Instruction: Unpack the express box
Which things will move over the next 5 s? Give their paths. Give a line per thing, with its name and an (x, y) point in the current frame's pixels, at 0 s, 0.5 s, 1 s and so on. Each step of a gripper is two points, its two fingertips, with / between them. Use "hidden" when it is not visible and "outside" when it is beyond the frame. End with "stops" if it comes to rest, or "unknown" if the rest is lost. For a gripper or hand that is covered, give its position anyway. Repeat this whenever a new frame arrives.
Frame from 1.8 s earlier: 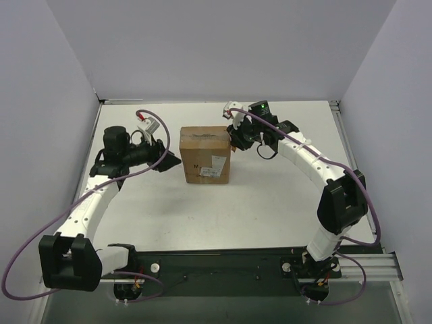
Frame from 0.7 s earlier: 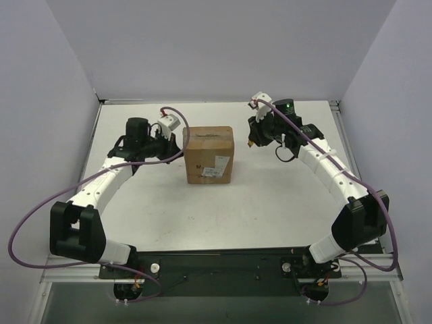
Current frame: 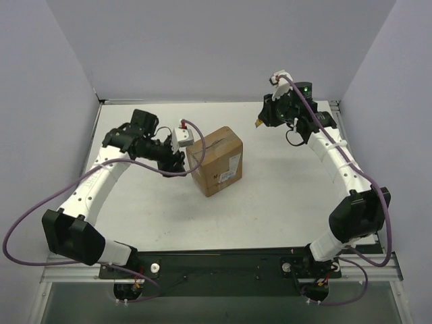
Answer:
yellow utility knife: (266, 117) (270, 105) (257, 107) (247, 116) (245, 117) (243, 118) (244, 119) (244, 118) (243, 117) (245, 119) (246, 121)
robot's left gripper: (184, 164)/(187, 174) (203, 124)/(214, 138) (211, 120)/(223, 131) (213, 124)/(222, 131) (215, 128)/(223, 133) (215, 128)/(223, 133) (215, 128)/(223, 133) (215, 128)/(223, 133) (215, 128)/(223, 133) (219, 130)/(222, 132) (221, 130)/(221, 130)
robot's right gripper: (260, 116)/(265, 115) (264, 103)/(268, 103) (250, 104)/(253, 105) (242, 115)/(246, 115) (239, 115)/(243, 115) (237, 117)/(241, 117) (237, 120)/(241, 119) (237, 116)/(241, 115) (236, 117)/(240, 116) (238, 119)/(242, 118) (239, 121)/(243, 120)

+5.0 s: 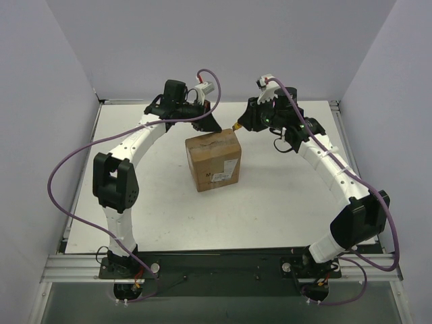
yellow utility knife: (246, 121) (246, 126) (247, 132) (250, 141) (255, 152) (269, 154) (283, 158) (286, 161) stops
robot's left gripper: (221, 130)/(221, 130) (220, 131)/(220, 131) (220, 132)/(220, 132) (220, 132)/(220, 132) (214, 126)/(214, 126) (216, 128)/(221, 129) (207, 118)/(212, 121) (201, 116)/(208, 119) (198, 117)/(205, 119) (193, 118)/(201, 124) (200, 133)/(208, 145)
robot's right gripper: (239, 121)/(243, 120) (239, 126)/(243, 124) (240, 131)/(244, 129) (243, 136)/(247, 135) (248, 153)/(252, 152) (274, 130)/(279, 128) (291, 141)/(294, 137) (296, 152)/(298, 148) (290, 175)/(295, 156) (270, 153)/(282, 133) (231, 141)/(248, 128)

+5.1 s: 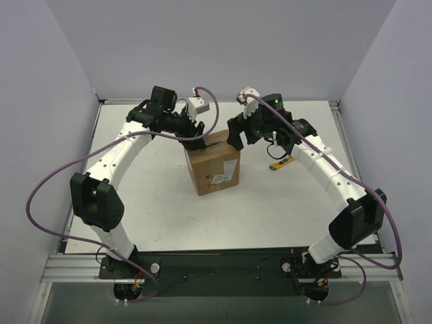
brown cardboard box: (213, 161) (213, 160) (213, 160) (213, 159) (213, 156) (213, 153) (218, 151) (219, 154) stops
robot's left gripper: (199, 135)/(206, 147) (204, 136)/(210, 152) (205, 133)/(209, 142) (204, 130)/(208, 138) (209, 131)/(211, 137) (212, 128)/(212, 128) (204, 133)/(204, 133) stops
robot's right gripper: (228, 141)/(244, 130) (224, 149)/(241, 138) (224, 148)/(239, 137) (225, 148)/(241, 137) (227, 149)/(242, 139) (237, 146)/(252, 137) (248, 140)/(263, 132) (240, 158)/(252, 147) (238, 143)/(250, 126) (215, 143)/(222, 133) (211, 148)/(219, 141)

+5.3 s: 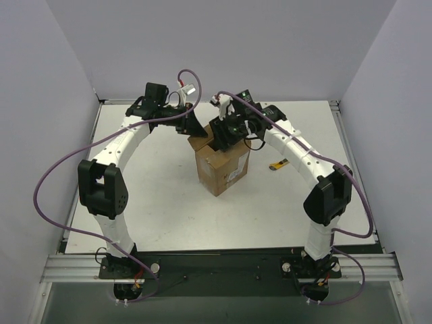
brown cardboard box: (221, 157) (221, 156) (222, 156) (222, 156) (221, 152) (225, 154) stops
robot's left gripper: (207, 135)/(207, 135) (207, 134)/(207, 134) (209, 134)/(209, 134) (209, 134)/(209, 135) (207, 129)/(208, 130) (211, 130)/(211, 130) (218, 134)/(218, 134) (218, 134)/(218, 134) (217, 131)/(217, 131) (220, 132)/(220, 132) (213, 137)/(213, 137)
robot's right gripper: (216, 146)/(224, 140) (238, 141)/(248, 136) (230, 145)/(234, 127) (221, 150)/(223, 139) (225, 149)/(226, 142) (230, 156)/(230, 141) (224, 158)/(225, 143) (228, 159)/(228, 150) (238, 161)/(237, 153) (243, 171)/(243, 167) (242, 169)/(244, 165)

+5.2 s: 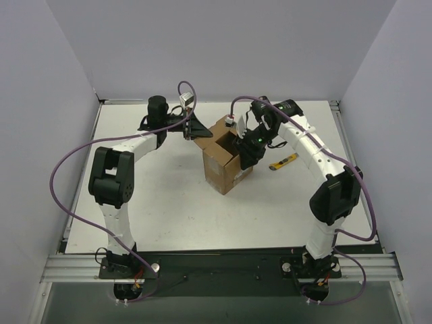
brown cardboard box: (227, 155) (232, 161) (232, 160) (236, 159) (238, 160) (238, 158) (236, 156) (233, 152) (234, 151) (236, 150) (237, 147)
robot's left gripper: (213, 136)/(213, 136) (218, 139)/(218, 139) (217, 137)/(217, 137) (220, 137)/(220, 137) (222, 139)/(222, 139) (222, 134)/(222, 134) (221, 132)/(221, 132) (220, 129)/(220, 129) (223, 131)/(223, 131) stops
robot's right gripper: (242, 168)/(244, 164) (231, 142)/(237, 126) (233, 143)/(240, 127) (255, 124)/(263, 115) (257, 132)/(265, 127) (237, 119)/(243, 112) (233, 141)/(234, 138) (230, 146)/(231, 144) (223, 160)/(228, 153) (224, 167)/(226, 164) (226, 164)/(233, 151)

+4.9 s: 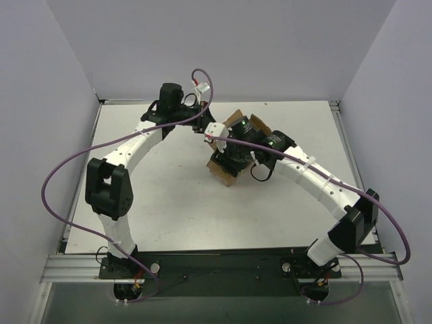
brown cardboard box: (236, 147) (238, 147) (235, 147) (231, 148) (229, 150) (236, 159) (235, 155) (228, 141) (226, 142) (222, 144) (220, 143)
small grey packaged item: hidden (229, 156) (225, 156) (220, 156) (216, 156) hidden hidden (234, 154) (233, 155) (232, 158) hidden
robot's left gripper: (224, 132)/(225, 132) (228, 133)/(228, 134) (226, 159)/(226, 159) (217, 141)/(217, 142) (224, 147)/(224, 148) (240, 157)/(240, 158) (242, 160)/(243, 160) (236, 139)/(236, 140) (234, 141)/(234, 141) (234, 145)/(234, 145) (231, 143)/(232, 143)
robot's right gripper: (225, 169)/(232, 157) (240, 158)/(247, 149) (250, 178)/(259, 168) (246, 161)/(256, 151) (255, 145)/(268, 137) (277, 155)/(291, 151) (278, 156)/(292, 152) (271, 164)/(286, 160) (244, 169)/(258, 163) (232, 162)/(248, 156) (226, 160)/(241, 156)

